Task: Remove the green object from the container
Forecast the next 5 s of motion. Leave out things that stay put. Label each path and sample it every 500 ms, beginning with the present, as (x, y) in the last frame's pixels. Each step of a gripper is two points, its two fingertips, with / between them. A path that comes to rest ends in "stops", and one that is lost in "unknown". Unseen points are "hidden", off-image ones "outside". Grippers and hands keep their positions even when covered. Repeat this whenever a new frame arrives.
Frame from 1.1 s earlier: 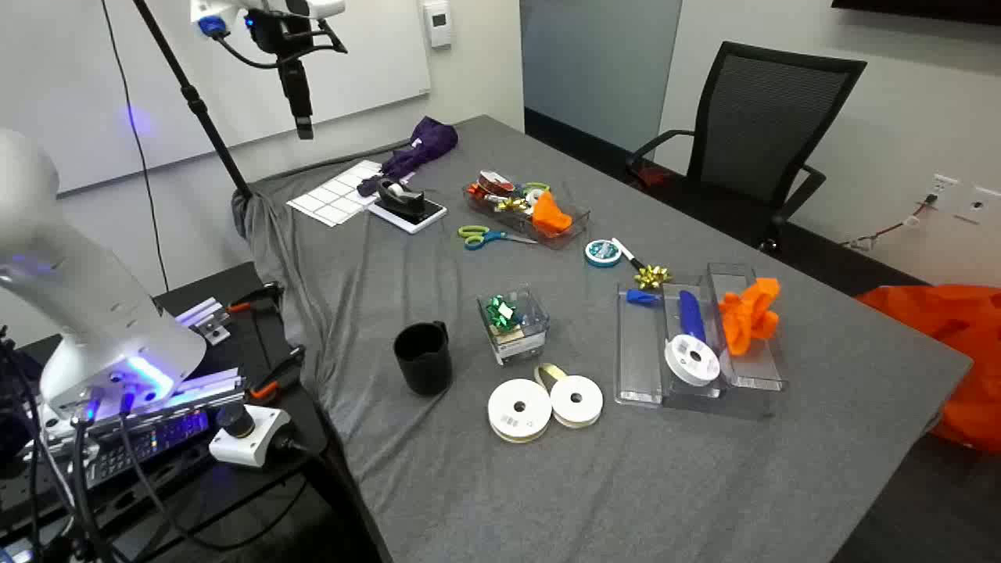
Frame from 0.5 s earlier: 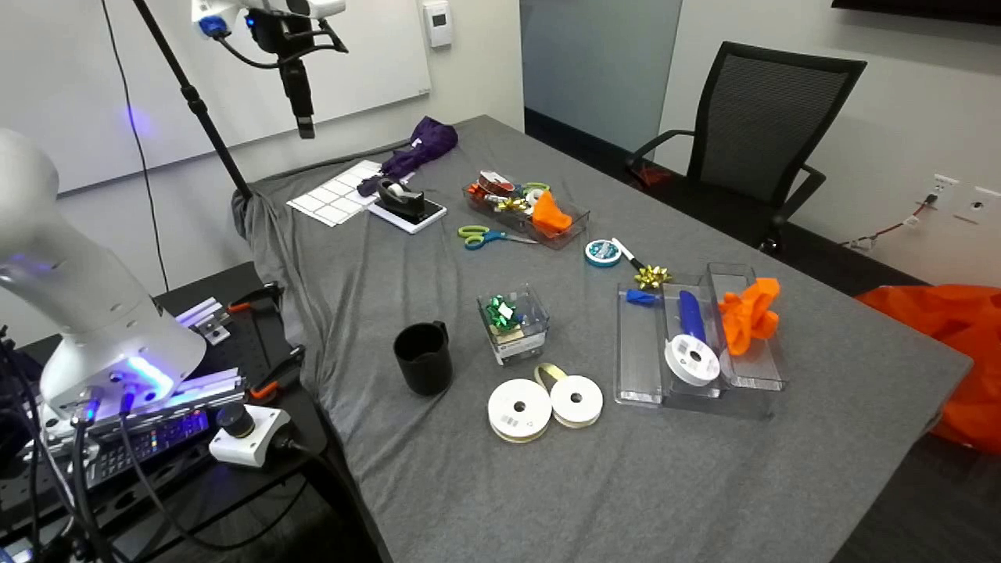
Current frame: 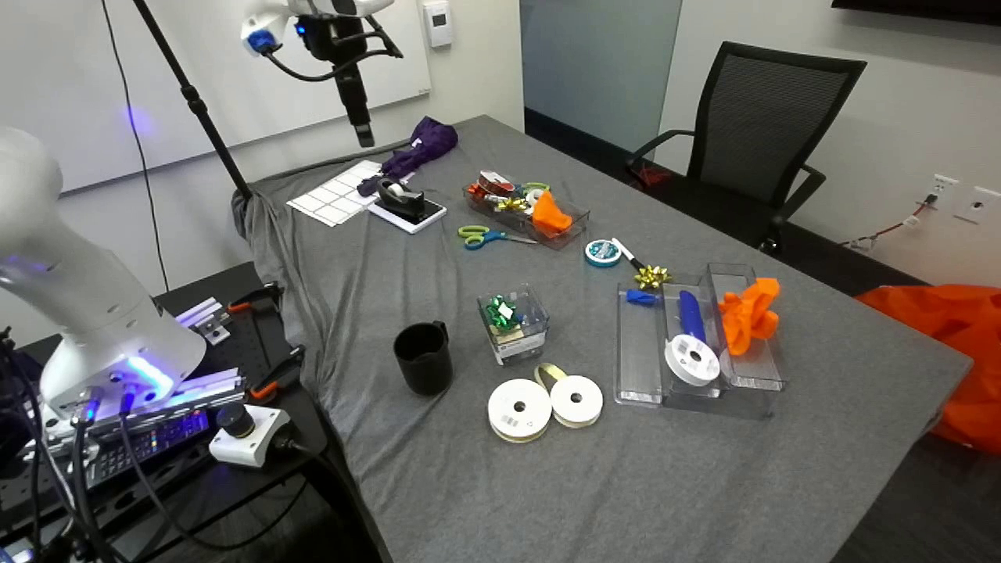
green gift bow: (500, 311) (500, 311) (500, 311) (500, 311) (500, 311) (500, 311) (500, 311) (503, 309) (508, 306) (514, 302) (509, 259)
gripper: (370, 143)/(362, 118) (437, 181)/(427, 152) (463, 202)/(450, 172) (470, 215)/(458, 183) (494, 270)/(484, 236) (504, 305)/(498, 282) (511, 326)/(502, 299) (511, 336)/(502, 304) (508, 334)/(504, 320) (508, 322)/(507, 321) (499, 280)/(499, 279)

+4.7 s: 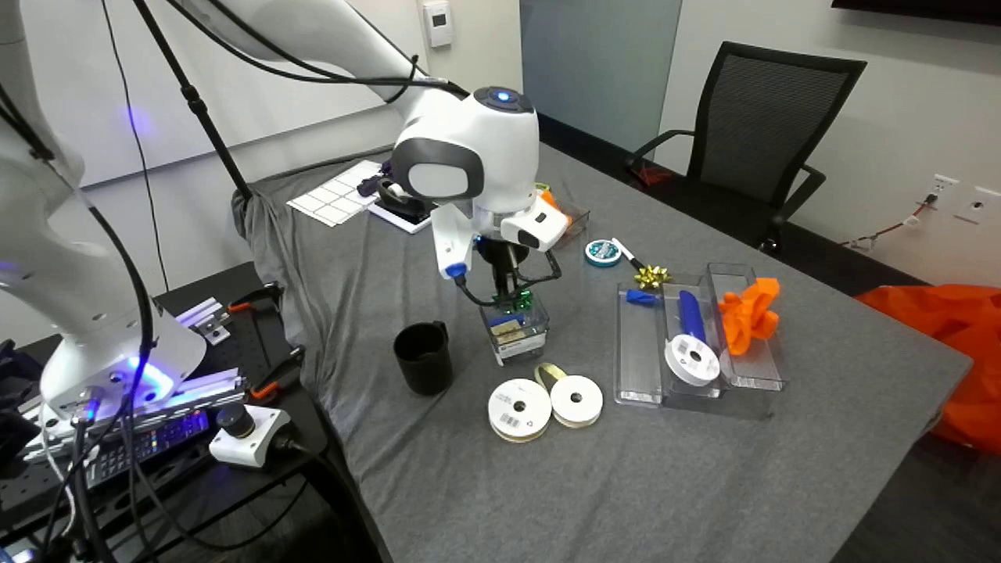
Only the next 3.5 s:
green gift bow: (516, 300) (503, 223) (502, 190) (506, 179) (510, 169) (518, 192) stops
gripper: (506, 310)/(506, 310) (493, 239)/(493, 239) (493, 170)/(493, 169) (496, 167)/(496, 167) (507, 171)/(508, 171) (518, 190)/(519, 190) (520, 190)/(534, 178) (513, 186)/(540, 164)

